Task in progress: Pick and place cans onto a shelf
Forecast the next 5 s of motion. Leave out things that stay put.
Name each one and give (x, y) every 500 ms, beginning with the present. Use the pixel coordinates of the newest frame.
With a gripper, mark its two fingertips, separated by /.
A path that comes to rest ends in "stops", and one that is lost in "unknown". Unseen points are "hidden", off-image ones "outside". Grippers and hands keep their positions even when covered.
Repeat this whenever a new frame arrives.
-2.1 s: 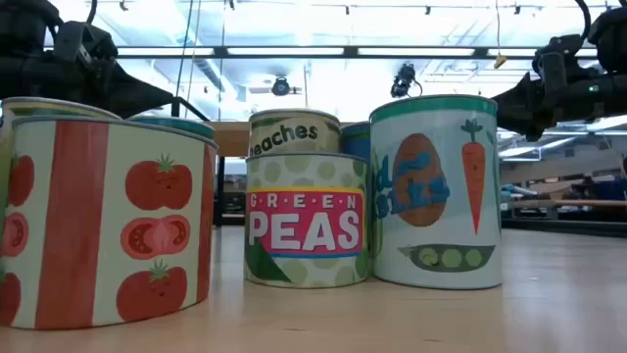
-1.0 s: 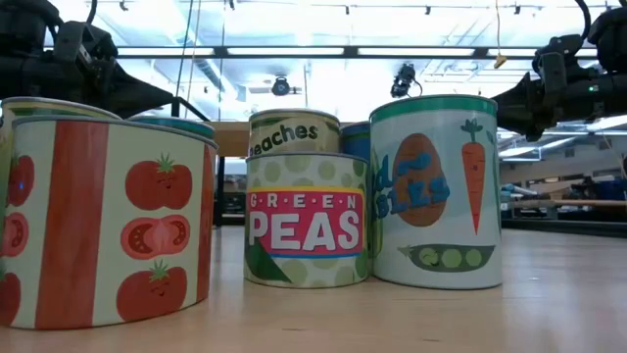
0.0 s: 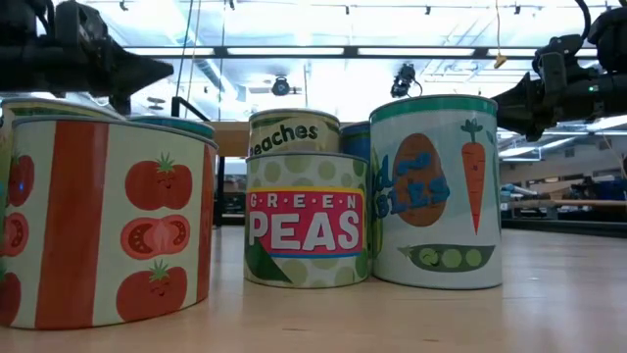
robot's left gripper: (174, 71)/(174, 70) (173, 54)/(172, 53) (172, 54)/(172, 53) (171, 48)/(170, 41) (170, 42)/(166, 27) (165, 30)/(159, 8) (163, 14)/outside outside outside outside outside
robot's right gripper: (471, 112)/(472, 120) (471, 112)/(473, 120) (477, 82)/(481, 93) (493, 54)/(491, 72) (491, 50)/(486, 69) (475, 40)/(473, 59) (449, 29)/(447, 49) (439, 13)/(438, 34) (431, 14)/(428, 36) outside/(425, 4) outside

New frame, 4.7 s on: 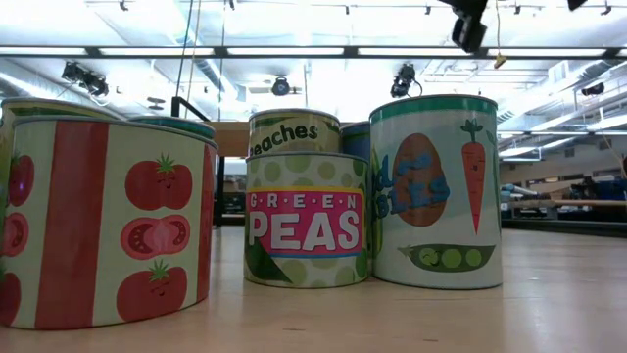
robot's right gripper: outside outside outside outside outside/(463, 1) outside/(448, 11) outside/(443, 17) stops

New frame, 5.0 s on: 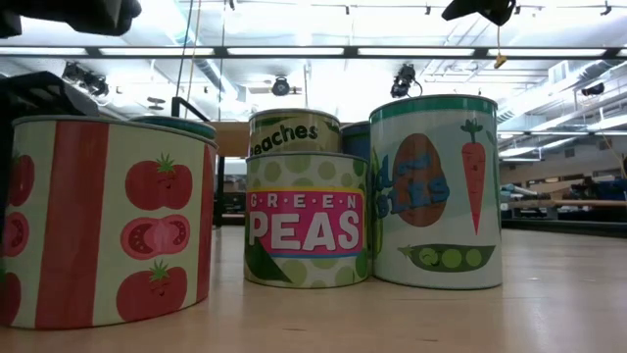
small teal can: hidden hidden hidden (135, 1) (246, 35) (288, 84) (289, 100) (291, 112) (292, 111) (291, 112) (296, 113)
robot's left gripper: outside outside outside (96, 25)/outside (270, 61)/(269, 26) (292, 101)/(294, 88) (295, 122)/(297, 112) (295, 127)/(297, 117) (295, 127)/(297, 117) (292, 128)/(295, 116) (299, 126)/(305, 117)
robot's right gripper: outside/(443, 20) outside/(443, 20) outside/(445, 18) outside/(455, 15) outside/(460, 9) outside/(461, 9) outside/(460, 9) outside/(457, 6) stops

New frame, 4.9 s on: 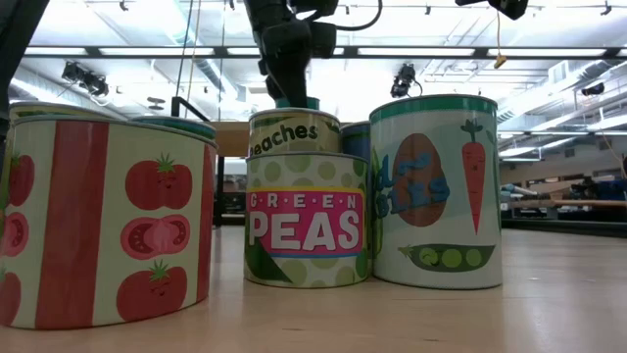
red-striped tomato can: (107, 222) (107, 222) (107, 222) (107, 222) (107, 222) (107, 222) (108, 222) (111, 222) (115, 222) (125, 221) (137, 220)
robot's left gripper: (300, 126)/(305, 117) (293, 128)/(303, 120) (300, 114)/(309, 104) (303, 58)/(312, 24) outside outside (162, 34)/outside (154, 113)/(93, 6) (160, 158)/(83, 118) (169, 155)/(115, 102) (182, 167)/(164, 115)
robot's right gripper: outside/(456, 4) outside/(456, 4) outside/(456, 4) outside/(458, 2) outside/(464, 0) outside outside outside outside outside outside

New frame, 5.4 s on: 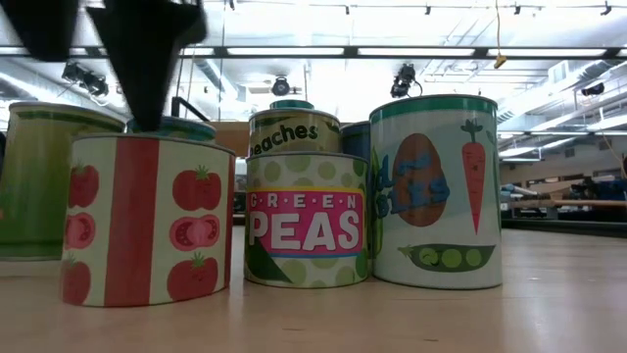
red-striped tomato can: (148, 220) (148, 220) (148, 220) (148, 220) (147, 220) (141, 221) (138, 222) (145, 222) (139, 203) (160, 106) (321, 16)
robot's left gripper: (139, 131)/(37, 61) (88, 123)/outside (143, 77)/outside (229, 97)/outside (213, 153)/(136, 102) (195, 180)/(92, 153) (195, 194)/(82, 168) (184, 236)/(69, 257) (185, 240)/(100, 253) (181, 135)/(127, 72) (329, 33)/outside

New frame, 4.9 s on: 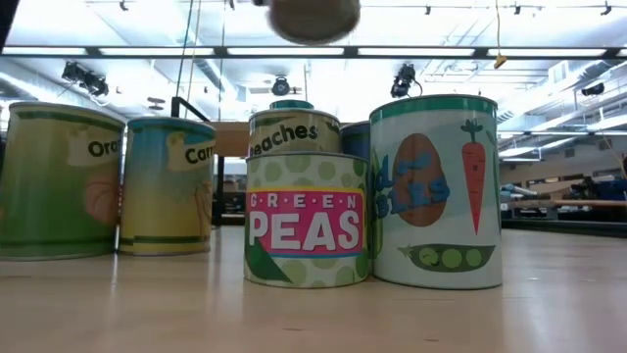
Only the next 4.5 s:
red-striped tomato can: (313, 7) (353, 51) (344, 103) (340, 104) (339, 104) (338, 104) (341, 105) (347, 103) stops
robot's left gripper: (312, 24)/outside (351, 73)/(361, 53) (343, 113)/(351, 103) (340, 117)/(344, 108) (337, 118)/(341, 109) (334, 120)/(343, 109) (338, 119)/(347, 108) (345, 114)/(354, 107) (343, 121)/(353, 114) (347, 120)/(357, 112)

